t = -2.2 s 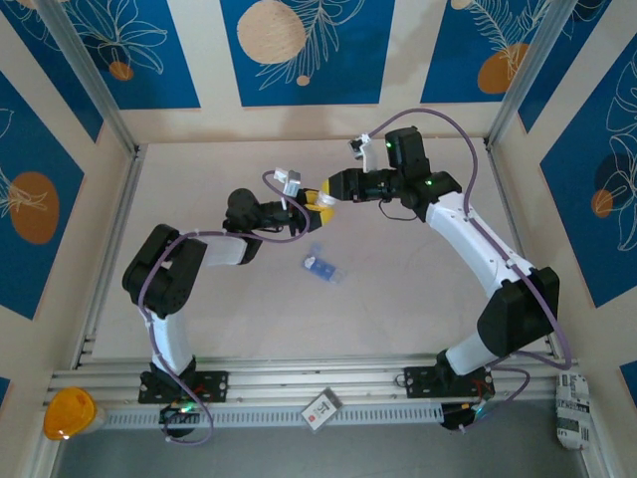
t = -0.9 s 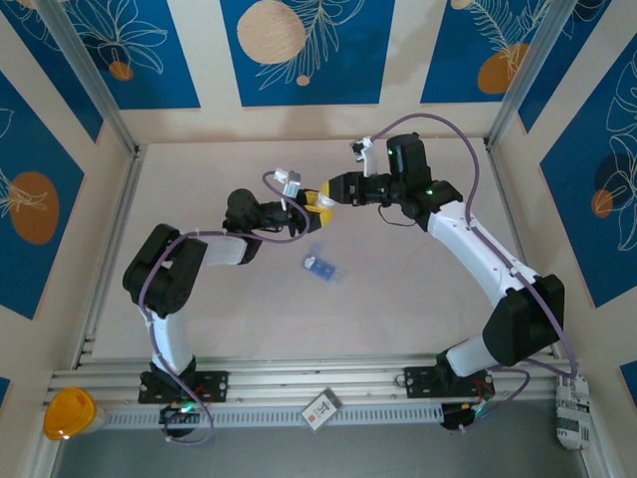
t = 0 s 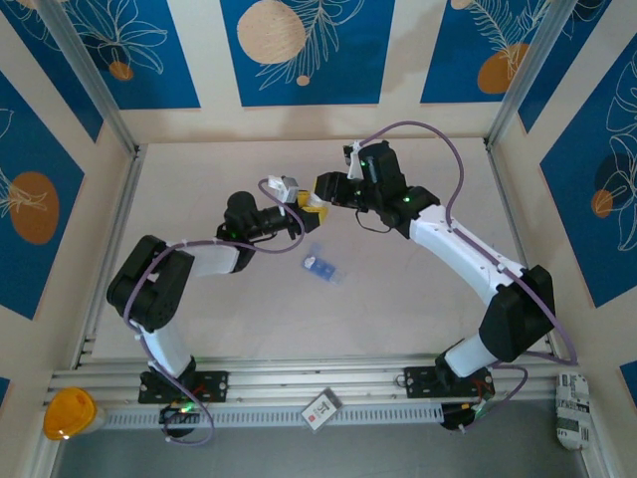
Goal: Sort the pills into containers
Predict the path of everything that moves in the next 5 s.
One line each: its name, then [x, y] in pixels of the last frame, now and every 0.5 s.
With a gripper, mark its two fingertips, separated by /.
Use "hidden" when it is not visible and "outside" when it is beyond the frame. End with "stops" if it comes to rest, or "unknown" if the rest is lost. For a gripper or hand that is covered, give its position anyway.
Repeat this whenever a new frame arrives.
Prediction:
white pill bottle: [317, 199] [318, 199] [317, 195] [317, 192] [316, 187] [312, 187] [311, 188] [311, 188] [315, 187] [321, 185] [321, 185]
robot's left gripper: [322, 199]/[327, 209] [322, 199]/[328, 209] [320, 194]/[327, 204] [320, 193]/[327, 203] [318, 187]/[325, 198] [313, 188]/[321, 199] [311, 188]/[320, 199] [311, 190]/[320, 200] [317, 190]/[324, 200] [325, 187]/[330, 197] [326, 187]/[331, 197]
robot's right gripper: [315, 187]/[326, 189] [315, 187]/[328, 190] [312, 196]/[332, 200] [328, 179]/[352, 186] [341, 160]/[368, 170] [344, 144]/[369, 160] [333, 144]/[358, 160] [330, 147]/[356, 160] [354, 157]/[375, 165] [335, 160]/[352, 164] [320, 169]/[336, 173]

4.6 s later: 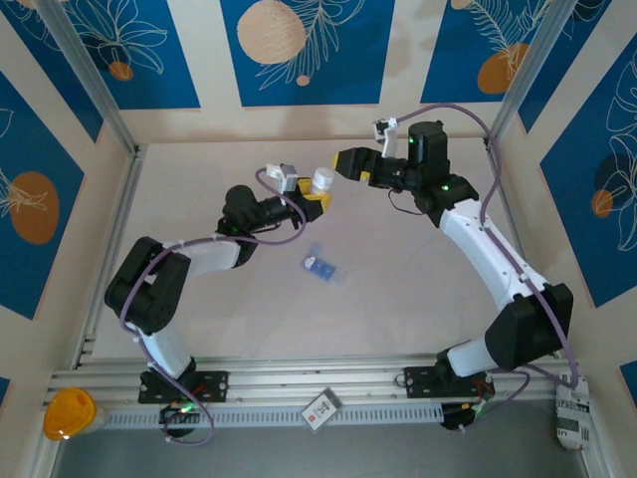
white pill bottle: [321, 184] [321, 185] [321, 185] [322, 185] [322, 184] [322, 184] [323, 185] [328, 186] [333, 186] [336, 186] [327, 186]
robot's left gripper: [325, 186]/[330, 196] [326, 187]/[331, 197] [326, 187]/[331, 197] [326, 188]/[331, 198] [326, 187]/[332, 196] [326, 187]/[332, 197] [327, 188]/[332, 198] [327, 188]/[335, 197] [331, 188]/[341, 197] [336, 184]/[345, 195] [327, 185]/[332, 195]
robot's right gripper: [332, 161]/[349, 166] [319, 169]/[335, 173] [315, 171]/[330, 175] [314, 173]/[329, 177] [317, 177]/[336, 180] [315, 172]/[332, 171] [318, 176]/[328, 176] [319, 176]/[330, 177] [324, 175]/[338, 179] [324, 167]/[348, 174] [341, 160]/[361, 160]

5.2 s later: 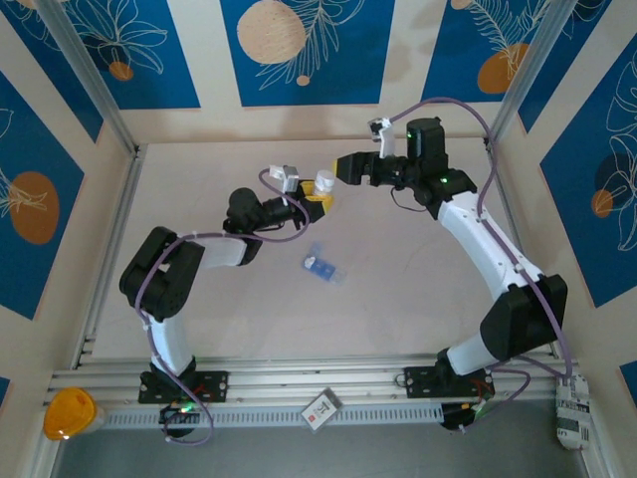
robot's right gripper: [332, 166]/[351, 164] [320, 176]/[332, 173] [318, 175]/[327, 173] [316, 173]/[327, 174] [318, 173]/[331, 175] [322, 163]/[346, 172] [336, 161]/[355, 162] [319, 171]/[334, 166] [317, 172]/[328, 169] stops

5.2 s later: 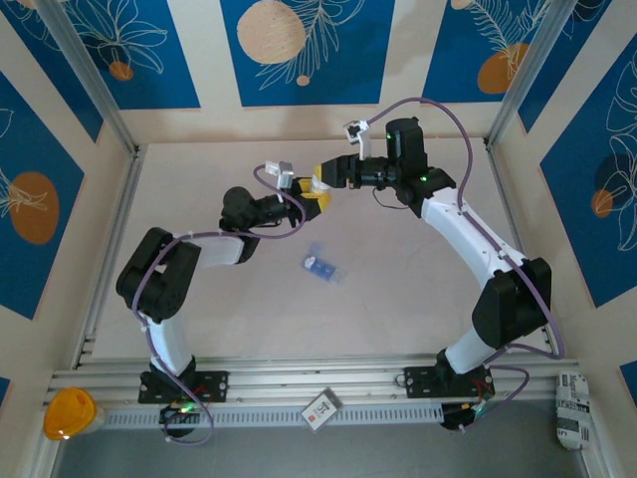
robot's right gripper: [315, 171]/[325, 168] [316, 171]/[323, 169] [312, 170]/[321, 169] [311, 170]/[322, 171] [312, 170]/[325, 171] [324, 156]/[346, 157] [323, 167]/[339, 161] [318, 172]/[330, 167] [314, 172]/[323, 168] [307, 169]/[316, 167] [308, 168]/[318, 167]

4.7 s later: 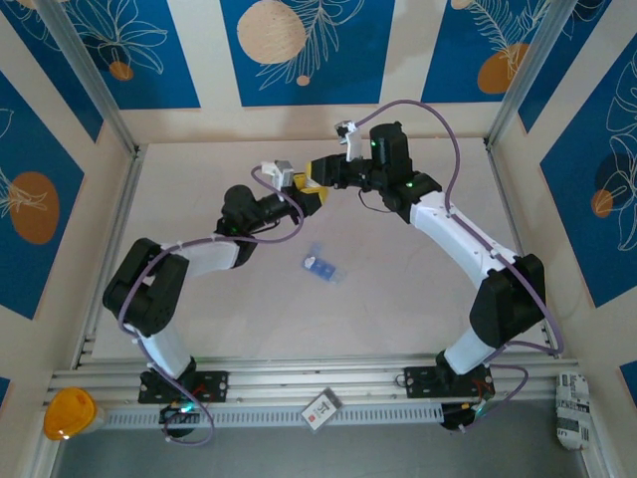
robot's right gripper: [306, 168]/[316, 166] [308, 168]/[318, 167] [309, 169]/[330, 167] [321, 165]/[337, 159] [312, 172]/[324, 166] [313, 173]/[319, 169] [308, 169]/[317, 166] [309, 169]/[319, 167] [317, 164]/[337, 162] [318, 167]/[332, 161] [312, 172]/[324, 166]

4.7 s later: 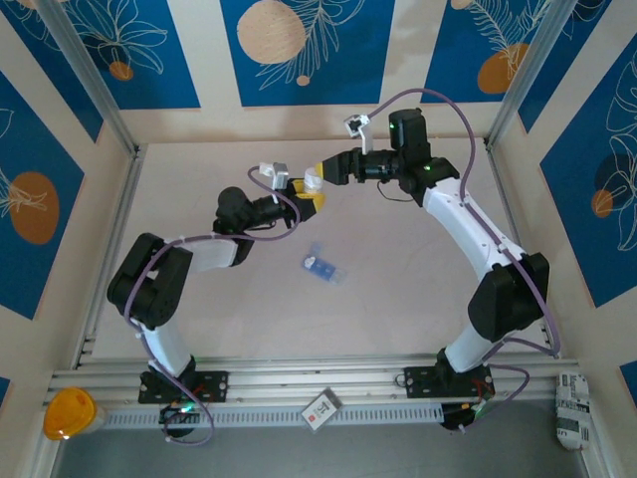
robot's right gripper: [316, 169]/[328, 163] [310, 174]/[320, 168] [310, 173]/[316, 170] [304, 168]/[312, 166] [304, 167]/[319, 165] [327, 162]/[345, 159] [310, 170]/[323, 161] [306, 174]/[313, 170] [301, 172]/[309, 169] [299, 172]/[309, 171] [309, 172]/[327, 169]

